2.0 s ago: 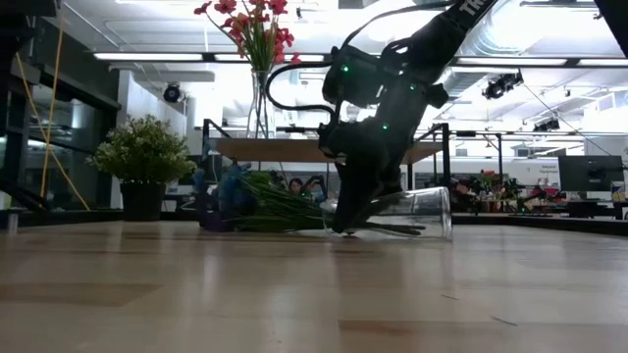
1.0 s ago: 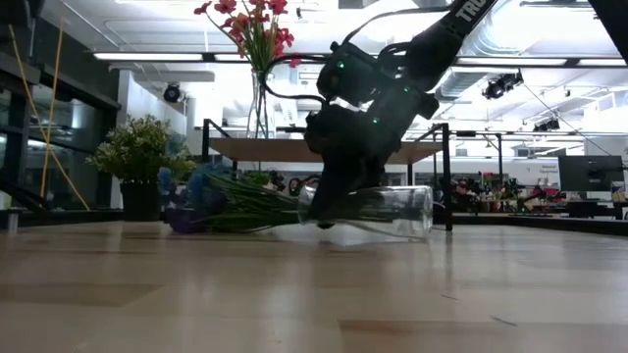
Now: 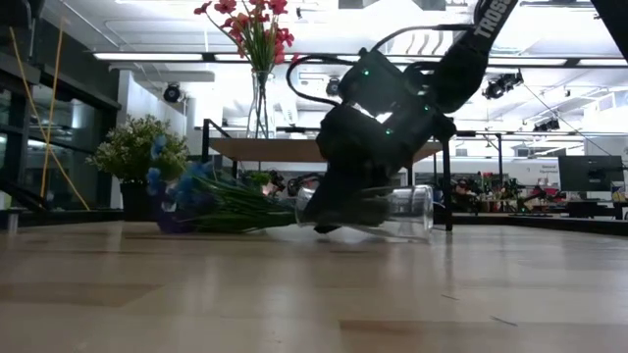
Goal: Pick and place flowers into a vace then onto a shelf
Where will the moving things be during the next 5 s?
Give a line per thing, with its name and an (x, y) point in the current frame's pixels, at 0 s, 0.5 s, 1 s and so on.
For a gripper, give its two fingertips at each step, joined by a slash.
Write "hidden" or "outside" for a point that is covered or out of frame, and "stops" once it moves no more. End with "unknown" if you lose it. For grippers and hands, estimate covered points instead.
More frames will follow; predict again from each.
clear glass vase: (366, 210) (354, 208) (350, 207) stops
blue and purple flower bouquet: (258, 198) (247, 197) (244, 197) (242, 196) stops
left gripper: outside outside outside (0, 134)/(74, 139) (71, 140)/(135, 150) (95, 150)/(161, 159) (100, 157)/(171, 161) (128, 157)/(193, 155) (135, 150)/(195, 151) (152, 146)/(202, 153) (196, 151)/(221, 171)
right gripper: (303, 220)/(318, 231) (291, 208)/(304, 216) (287, 205)/(299, 211) (285, 204)/(297, 210) stops

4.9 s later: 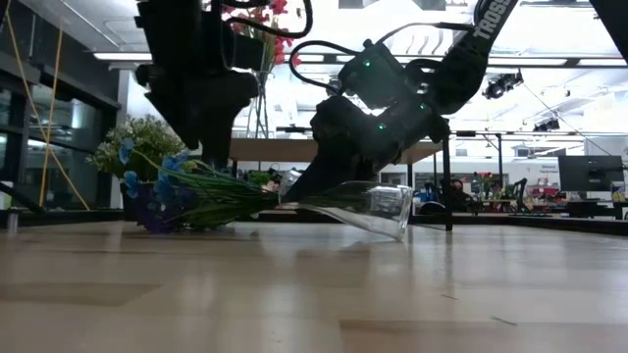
left gripper: (194, 150)/(219, 172) (204, 153)/(232, 169) (208, 154)/(236, 170) (208, 154)/(237, 171) (207, 156)/(236, 172) (206, 161)/(234, 175) (205, 165)/(233, 178) (209, 169)/(230, 180) (230, 169)/(234, 175) (267, 152)/(268, 148) (261, 175)/(264, 163)

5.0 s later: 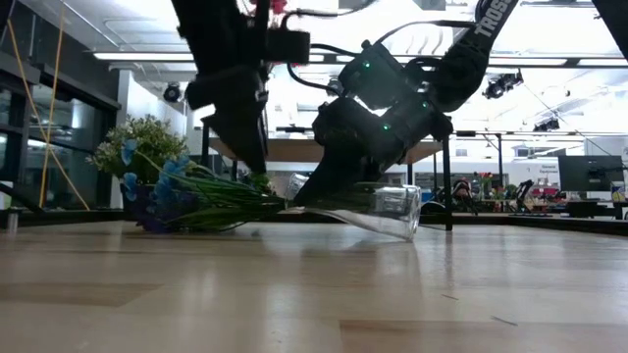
blue and purple flower bouquet: (242, 196) (242, 196) (242, 196) (242, 196) (244, 196) (244, 196) (244, 196) (246, 196) (245, 196) (237, 195) (224, 192)
left gripper: (261, 175)/(264, 163) (272, 203)/(273, 186) (270, 216)/(273, 197) (274, 224)/(274, 202) (283, 234)/(281, 212) (286, 236)/(283, 215) (286, 235)/(284, 215) (289, 235)/(287, 220) (291, 235)/(289, 228) stops

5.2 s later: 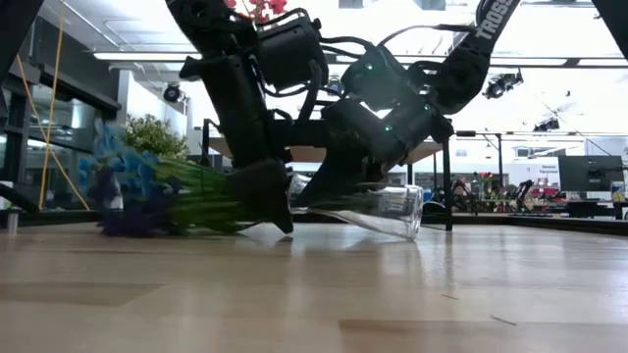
clear glass vase: (356, 206) (346, 190) (335, 164) (319, 129) (302, 103) (299, 93) (299, 89) (299, 76) (294, 64) (280, 47) (274, 41)
blue and purple flower bouquet: (219, 191) (205, 163) (191, 123) (178, 72) (166, 36) (159, 17) (157, 7) (171, 0) (195, 0) hidden hidden
left gripper: (289, 233)/(289, 228) (274, 212)/(274, 207) (258, 176)/(261, 173) (242, 129)/(246, 127) (226, 97)/(231, 95) (220, 77)/(225, 75) (217, 62)/(222, 60) (215, 40)/(220, 38) (210, 24)/(216, 24) outside outside
right gripper: (295, 204)/(307, 209) (285, 180)/(297, 189) (273, 141)/(279, 162) (256, 89)/(257, 121) (240, 55)/(241, 90) (233, 40)/(237, 75) (235, 31)/(237, 66) (238, 9)/(234, 43) (229, 2)/(215, 22) (217, 0)/(191, 5) (212, 0)/(182, 0)

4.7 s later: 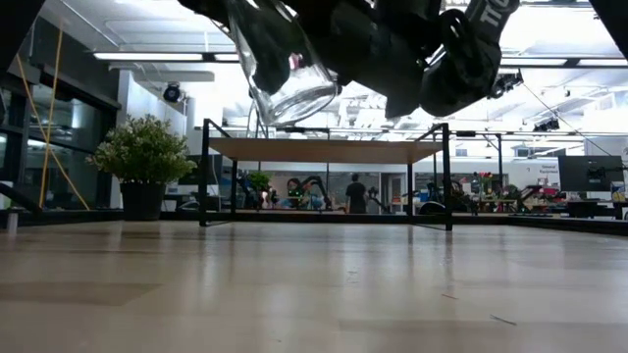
clear glass vase: (274, 40) (275, 41) (272, 38) (267, 40) (240, 35) (198, 24) (192, 32) (203, 49) (206, 71) (207, 85) (210, 95)
right gripper: (212, 0)/(182, 0) (212, 0)/(182, 0) (210, 0)/(183, 0) (206, 0)/(190, 0) (204, 0)/(206, 0) (204, 0)/(227, 0) (204, 0)/(228, 1) (203, 0)/(223, 8) (198, 5)/(219, 26) (193, 18)/(217, 40) (193, 29)/(216, 49)

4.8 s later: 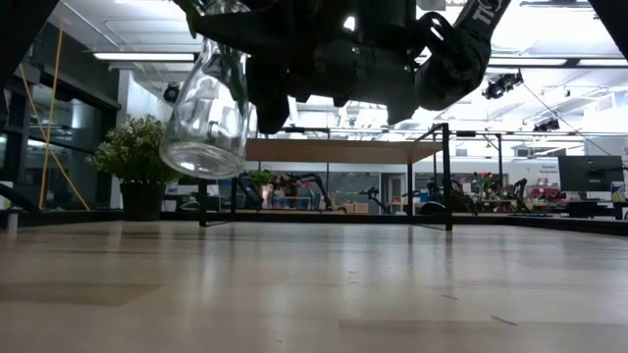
clear glass vase: (208, 90) (213, 103) (218, 116) (223, 129) (227, 136) (225, 140) (233, 151) (232, 157) (232, 161) (236, 161) (240, 161)
blue and purple flower bouquet: (226, 5) (224, 16) (223, 26) (222, 37) (219, 48) (218, 55) (209, 67) (203, 75) stops
right gripper: (192, 24)/(216, 44) (194, 40)/(216, 58) (195, 56)/(216, 72) (196, 72)/(216, 86) (198, 81)/(217, 95) (196, 83)/(216, 97) (198, 98)/(216, 110) (195, 105)/(213, 117) (193, 109)/(212, 121) (195, 109)/(214, 121) (198, 110)/(218, 122)

